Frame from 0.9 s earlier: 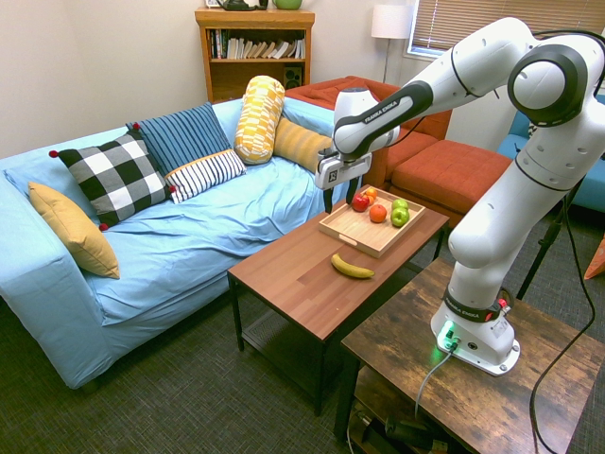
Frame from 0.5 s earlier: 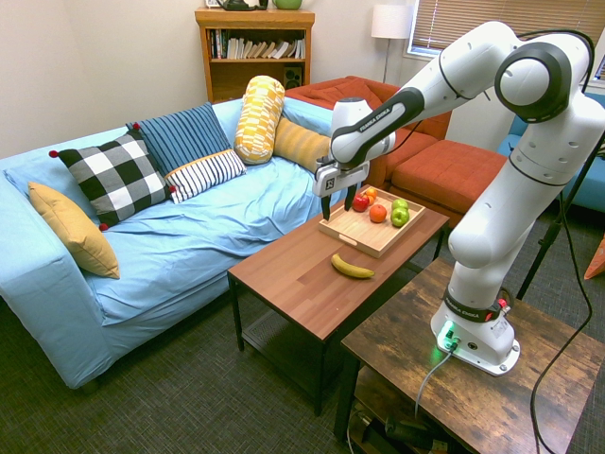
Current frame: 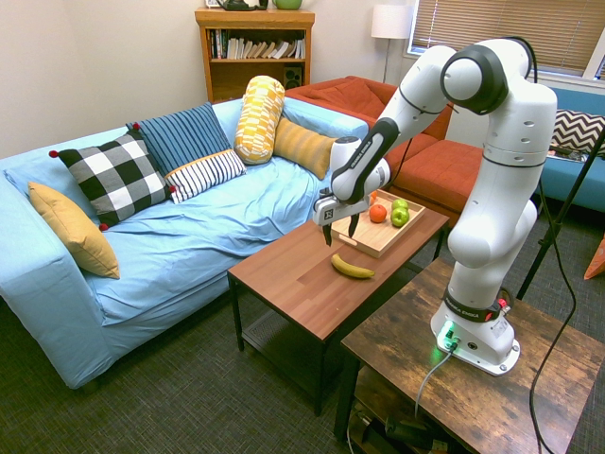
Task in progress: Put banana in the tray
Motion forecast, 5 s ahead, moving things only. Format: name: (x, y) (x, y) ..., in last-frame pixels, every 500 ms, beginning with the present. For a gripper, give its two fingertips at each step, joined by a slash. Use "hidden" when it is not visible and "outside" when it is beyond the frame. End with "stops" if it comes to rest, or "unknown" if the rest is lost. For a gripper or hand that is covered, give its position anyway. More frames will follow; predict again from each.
yellow banana: (351, 269) (351, 269) (351, 269) (351, 269) (351, 269) (349, 269) (355, 265) (359, 248) (363, 229) (366, 210) (367, 221)
robot gripper: (330, 246)/(350, 237) (333, 258)/(354, 249) (335, 269)/(355, 261) (332, 269)/(352, 262) (328, 267)/(347, 262) (327, 269)/(338, 264) (333, 264)/(342, 259) (337, 247)/(346, 242) (342, 229)/(350, 224) (346, 210)/(354, 206) (347, 220)/(355, 215)

